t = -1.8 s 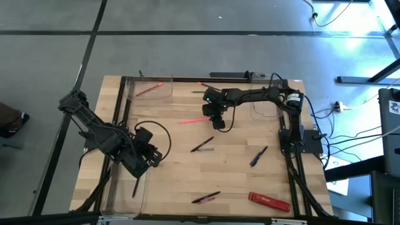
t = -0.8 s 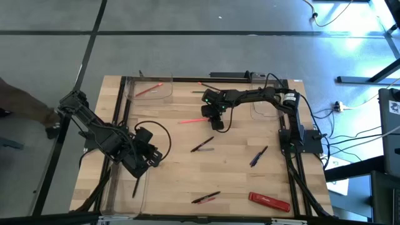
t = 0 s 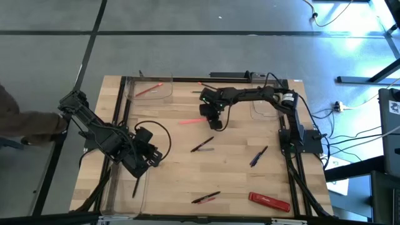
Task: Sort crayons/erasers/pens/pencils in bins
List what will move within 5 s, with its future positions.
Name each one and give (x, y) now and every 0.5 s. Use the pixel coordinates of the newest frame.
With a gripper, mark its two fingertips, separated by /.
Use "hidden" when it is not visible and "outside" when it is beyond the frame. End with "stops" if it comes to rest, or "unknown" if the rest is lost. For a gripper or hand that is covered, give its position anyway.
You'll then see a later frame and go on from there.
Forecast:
pink pen: (194, 121) (190, 113) (184, 112) (180, 111) stops
robot's left gripper: (155, 147)/(157, 148) (157, 132)/(159, 134) (160, 119)/(160, 120) (162, 121)/(162, 122) (161, 119)/(162, 123) (161, 111)/(163, 116) (167, 110)/(169, 115) stops
robot's right gripper: (207, 119)/(207, 118) (204, 113)/(204, 111) (197, 112)/(197, 111) (196, 110)/(195, 109) stops

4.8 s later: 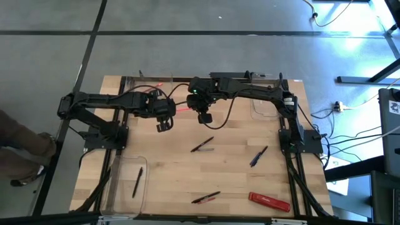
pink pen: (179, 110) (179, 110) (179, 110) (179, 109) (170, 96) (156, 87) (154, 86) (155, 88) stops
robot's left gripper: (167, 108)/(168, 113) (167, 110)/(168, 115) (167, 113)/(167, 113) (167, 114)/(167, 114) (161, 104)/(161, 104) (141, 98)/(141, 98) (145, 95)/(145, 95) (144, 93)/(144, 94) (143, 92)/(145, 93) (152, 95)/(153, 97) (160, 114)/(161, 116)
robot's right gripper: (194, 110)/(193, 108) (194, 110)/(194, 108) (194, 110)/(193, 108) (195, 111)/(194, 106) (201, 104)/(201, 98) (202, 102)/(202, 96) (201, 102)/(201, 96) (201, 102)/(201, 96) (201, 102)/(201, 96) (210, 109)/(209, 103) (216, 125)/(213, 121)

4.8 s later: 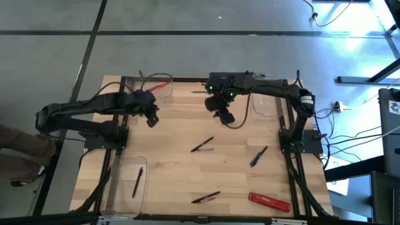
black pen: (202, 144) (202, 144) (202, 144) (202, 144) (202, 144) (202, 144) (201, 142) (200, 141) (193, 131) (185, 119) (184, 115)
robot's left gripper: (158, 107)/(159, 109) (161, 115)/(163, 117) (162, 117)/(163, 119) (162, 117)/(163, 119) (162, 117)/(163, 119) (161, 117)/(163, 119) (161, 117)/(162, 119) (161, 117)/(162, 119) (161, 118)/(162, 120) (167, 119)/(168, 122) (166, 115)/(167, 117)
robot's right gripper: (214, 118)/(211, 113) (214, 136)/(210, 131) (205, 142)/(202, 138) (201, 145)/(198, 140) (202, 147)/(199, 143) (202, 143)/(199, 139) (201, 142)/(201, 141) (200, 142)/(200, 141) (193, 136)/(192, 134) (184, 119)/(183, 118) (184, 116)/(184, 114)

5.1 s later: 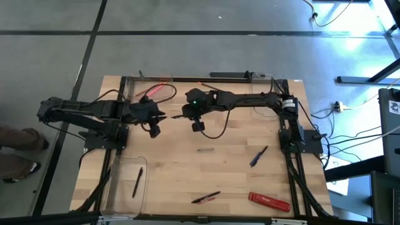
robot's left gripper: (165, 114)/(167, 117) (169, 118)/(170, 121) (170, 115)/(171, 118) (170, 114)/(171, 117) (172, 115)/(173, 118) (173, 118)/(173, 119) (173, 118)/(173, 118) (173, 119)/(173, 119) (173, 116)/(173, 118) stops

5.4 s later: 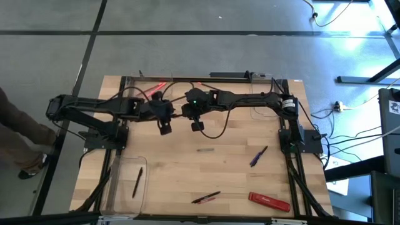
black pen: (184, 115) (184, 115) (183, 114) (183, 114) (183, 114) (183, 114) (183, 113) (183, 113) (173, 113) (156, 138) (131, 169)
robot's left gripper: (175, 110)/(176, 114) (175, 113)/(176, 118) (174, 112)/(175, 117) (174, 114)/(175, 119) (173, 114)/(174, 119) (173, 114)/(174, 117) (173, 115)/(174, 116) (173, 115)/(173, 116) (162, 117)/(163, 118) (146, 144)/(146, 144) (112, 170)/(113, 170)
robot's right gripper: (184, 115)/(183, 114) (183, 115)/(182, 113) (183, 115)/(182, 113) (183, 115)/(182, 113) (182, 115)/(182, 113) (182, 115)/(182, 113) (182, 115)/(182, 113) (182, 115)/(182, 112) (194, 111)/(193, 105) (200, 101)/(200, 95) (200, 101)/(199, 95)

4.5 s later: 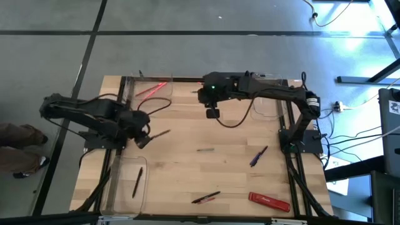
black pen: (158, 136) (131, 168) (121, 177) (122, 184) (125, 189) stops
robot's left gripper: (147, 141)/(147, 142) (115, 169)/(115, 169) (111, 177)/(111, 178) (116, 183)/(116, 184) (118, 185)/(119, 187) (121, 182)/(122, 186) (131, 175)/(133, 178) (156, 138)/(158, 141) (158, 130)/(160, 134) stops
robot's right gripper: (200, 101)/(200, 96) (200, 100)/(199, 95) (200, 101)/(199, 95) (199, 104)/(198, 98) (199, 104)/(198, 98) (199, 104)/(198, 98) (205, 99)/(204, 94) (220, 115)/(219, 110) (217, 132)/(214, 127) (213, 148)/(210, 143) (212, 150)/(210, 145)

